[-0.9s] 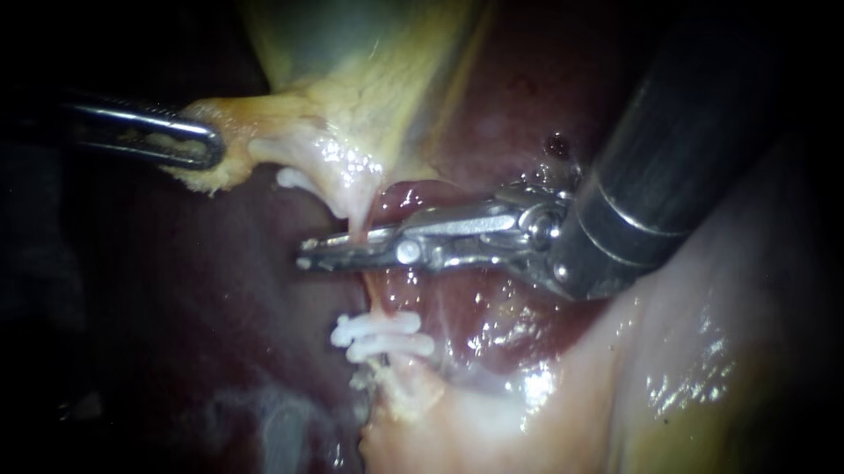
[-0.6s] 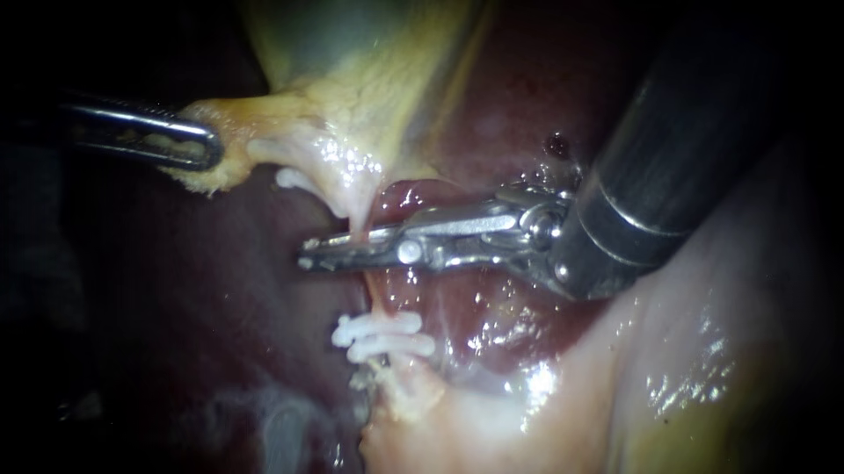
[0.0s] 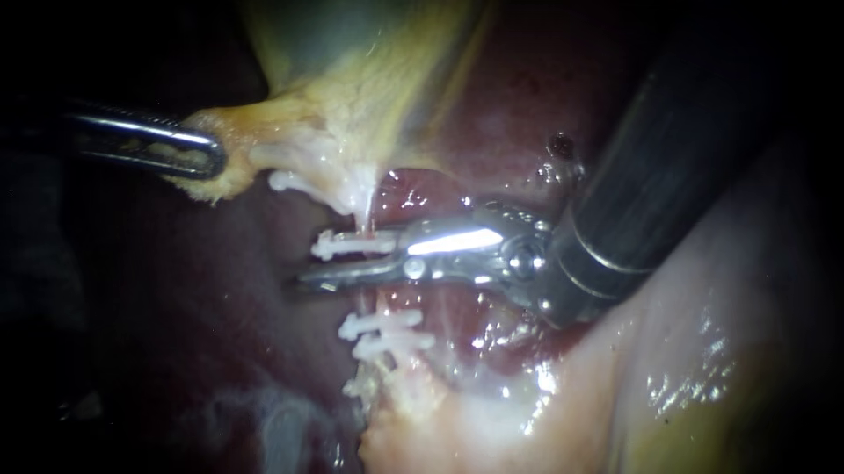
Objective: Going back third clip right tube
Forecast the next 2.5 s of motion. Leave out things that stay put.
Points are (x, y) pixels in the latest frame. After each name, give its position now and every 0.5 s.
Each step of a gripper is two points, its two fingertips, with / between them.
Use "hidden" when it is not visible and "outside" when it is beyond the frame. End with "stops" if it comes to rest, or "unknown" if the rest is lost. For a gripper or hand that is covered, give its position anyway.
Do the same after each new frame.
white surgical clip: (353, 244) (373, 233) (377, 231) (377, 232) (389, 234) (409, 235)
yellow-green gallbladder: (351, 90) (353, 91) (353, 91) (353, 91) (363, 95) (375, 99)
left gripper: (224, 154)/(218, 170) (224, 155)/(218, 171) (224, 155)/(218, 171) (224, 155)/(218, 171) (242, 168)/(236, 184) (292, 188)/(284, 203)
right gripper: (320, 237)/(293, 282) (347, 218)/(330, 273) (402, 218)/(395, 287) (467, 219)/(469, 300) (495, 221)/(499, 304) (500, 222)/(504, 305)

